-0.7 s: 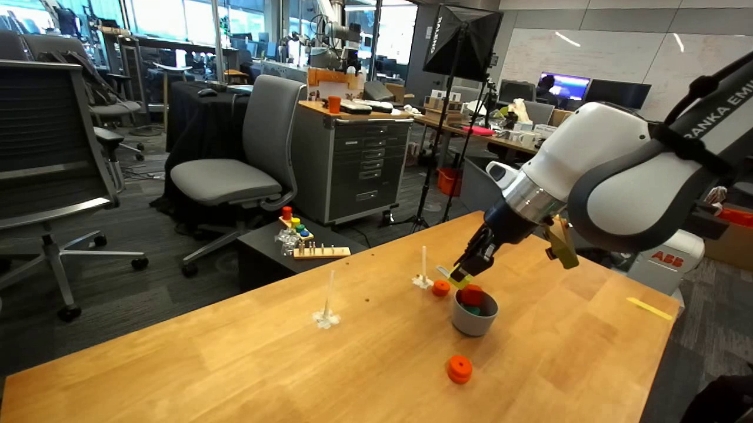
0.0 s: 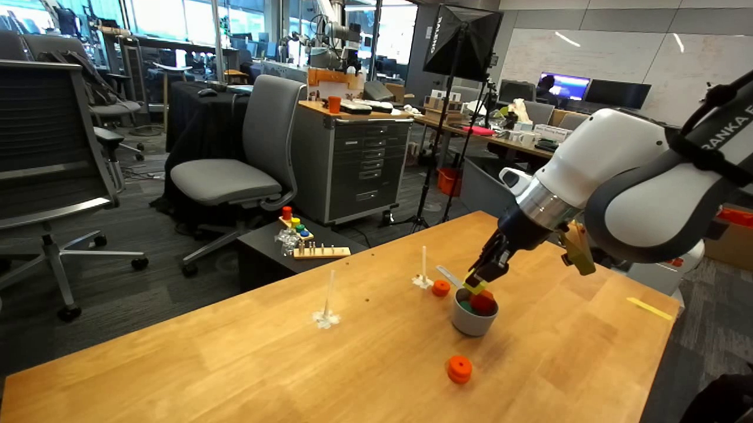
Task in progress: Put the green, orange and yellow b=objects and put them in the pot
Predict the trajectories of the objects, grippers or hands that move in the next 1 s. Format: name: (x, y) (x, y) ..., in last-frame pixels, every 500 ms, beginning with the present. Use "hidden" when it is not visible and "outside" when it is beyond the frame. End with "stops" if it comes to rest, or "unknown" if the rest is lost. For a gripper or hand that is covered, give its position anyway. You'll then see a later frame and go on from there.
yellow block: (475, 284) (478, 286) (467, 300)

